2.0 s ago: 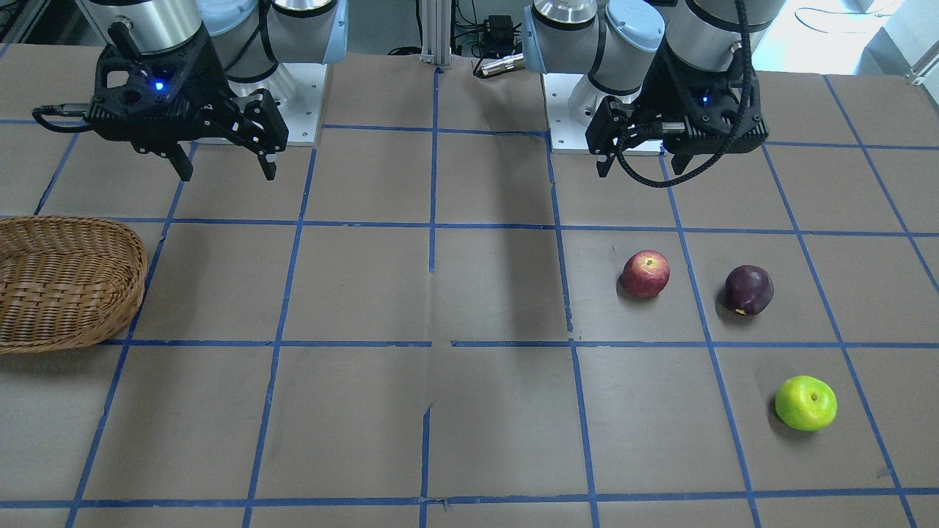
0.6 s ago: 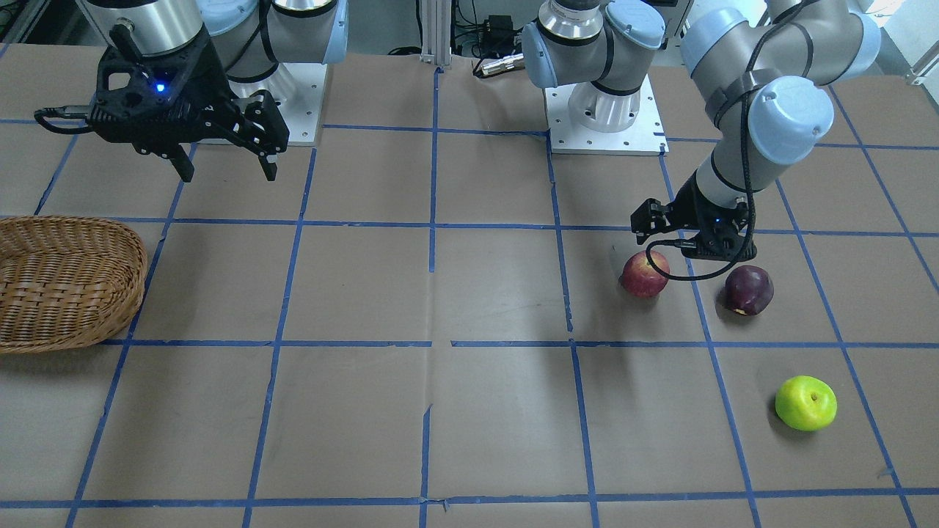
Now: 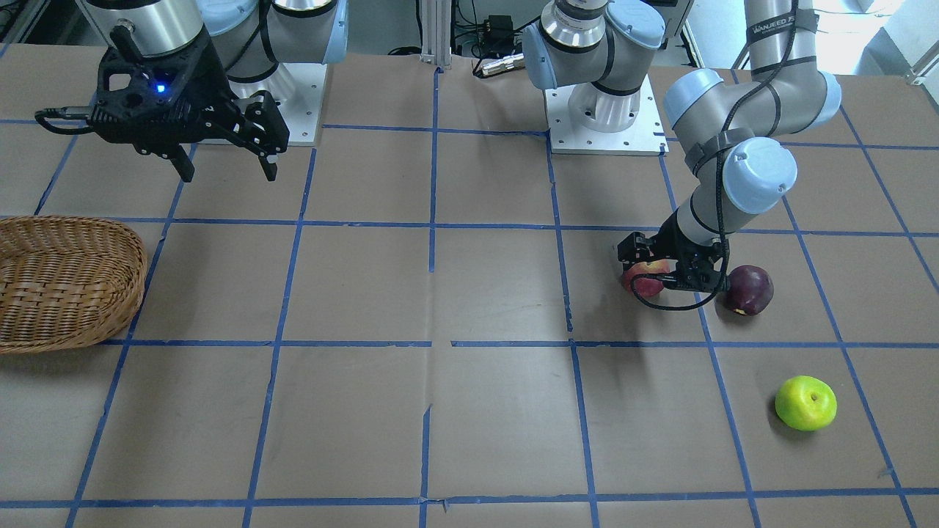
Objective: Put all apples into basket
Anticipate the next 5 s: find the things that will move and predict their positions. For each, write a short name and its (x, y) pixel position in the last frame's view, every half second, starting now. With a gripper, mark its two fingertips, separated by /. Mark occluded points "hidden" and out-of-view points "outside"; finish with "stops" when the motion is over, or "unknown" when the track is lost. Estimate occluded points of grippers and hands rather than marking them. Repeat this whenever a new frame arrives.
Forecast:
red apple: (646, 274) (646, 274) (627, 279) (546, 284) (464, 289) (423, 293) stops
robot's left gripper: (674, 270)/(626, 266) (667, 278)/(622, 274) (644, 275)/(605, 273) (509, 268)/(467, 261) (453, 276)/(412, 271) (470, 292)/(417, 288) (648, 298)/(591, 297) (791, 298)/(737, 287) (784, 294)/(737, 281) (773, 297)/(728, 284) (769, 294)/(729, 281)
robot's right gripper: (271, 176)/(196, 177) (271, 177)/(196, 177) (271, 176)/(196, 177) (272, 177)/(196, 177) (272, 177)/(196, 178) (285, 200)/(212, 200) (374, 265)/(310, 262) (429, 284)/(374, 279) (440, 294)/(388, 291) (447, 293)/(396, 291) (442, 295)/(399, 294)

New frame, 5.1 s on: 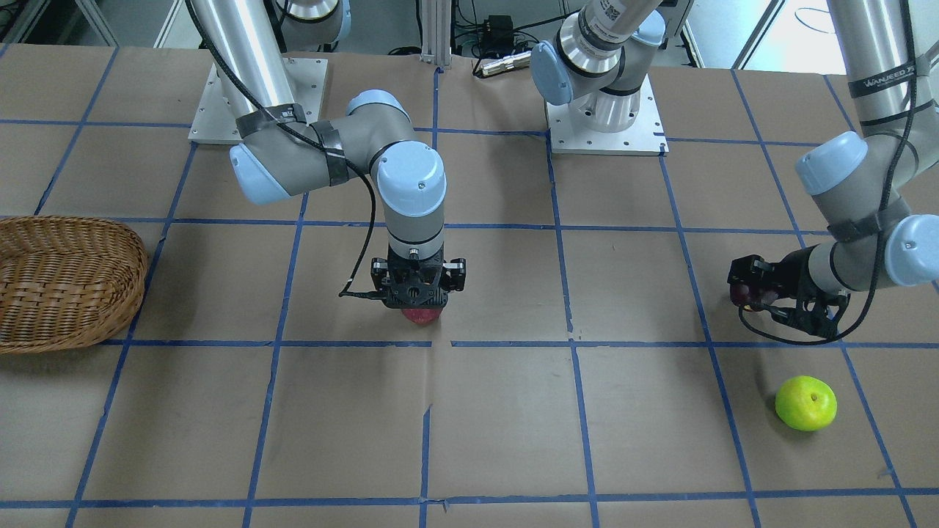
red apple: (423, 299) (325, 295) (184, 283) (64, 274) (69, 287) (74, 300) stops
dark purple apple: (748, 289) (692, 295) (552, 308) (428, 320) (432, 330) (437, 340) (439, 343) (439, 343) (412, 341) (384, 339) (289, 323)
robot's left gripper: (770, 293)/(729, 279) (725, 296)/(683, 277) (573, 318)/(528, 300) (452, 324)/(405, 312) (466, 338)/(412, 327) (559, 342)/(499, 334) (739, 357)/(678, 343) (831, 381)/(771, 362) (839, 399)/(780, 379) (848, 410)/(791, 391) (836, 413)/(785, 396)
robot's right gripper: (441, 296)/(399, 295) (369, 294)/(320, 291) (173, 280)/(118, 280) (94, 268)/(40, 270) (105, 266)/(40, 269) (228, 276)/(167, 278) (359, 316)/(301, 311) (449, 336)/(395, 327) (461, 339)/(410, 332) (450, 345)/(405, 339) (322, 314)/(270, 304)

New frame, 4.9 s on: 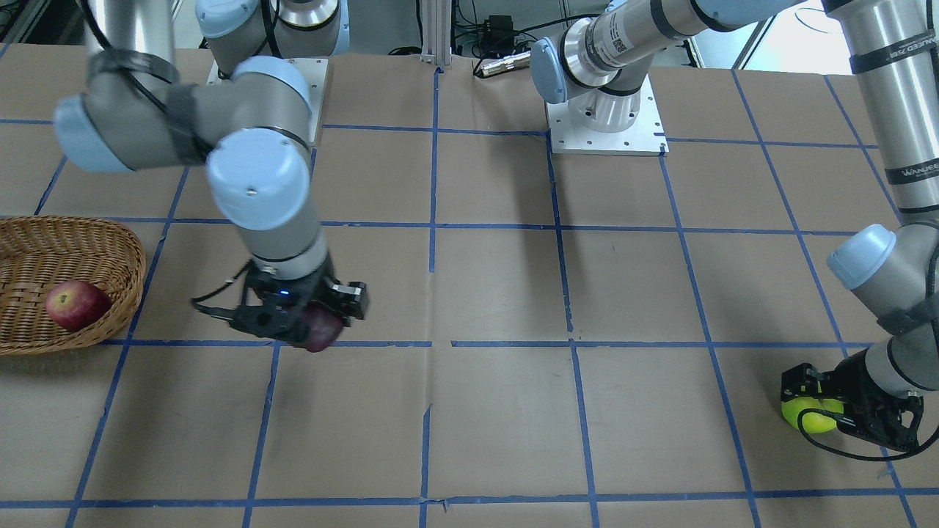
dark purple apple: (317, 326) (112, 305) (26, 302) (22, 310) stops
green apple: (811, 408) (760, 386) (642, 365) (478, 344) (415, 336) (414, 337) (414, 337) (414, 337) (413, 338) (406, 340) (401, 342)
robot's left gripper: (837, 412)/(785, 395) (813, 397)/(765, 379) (642, 362)/(592, 352) (472, 347)/(423, 345) (452, 334)/(397, 330) (584, 316)/(519, 307) (690, 223)/(613, 213) (687, 203)/(611, 195) stops
robot's right gripper: (349, 320)/(298, 310) (141, 286)/(79, 287) (19, 292)/outside (46, 286)/outside (85, 278)/(18, 286) (248, 303)/(185, 301) (390, 323)/(331, 316) (430, 323)/(374, 317) (444, 332)/(390, 328) (436, 343)/(383, 338) (418, 346)/(368, 344)

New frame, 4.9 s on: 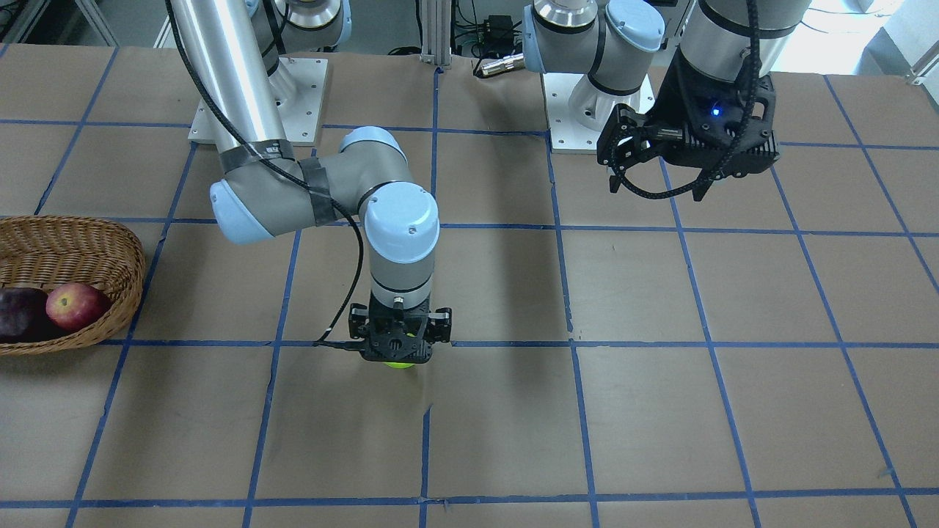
robot's right gripper: (424, 346)/(375, 344) (274, 333)/(214, 337) (43, 306)/outside outside outside outside (42, 178)/outside (219, 165)/(145, 159) (266, 161)/(193, 152) stops

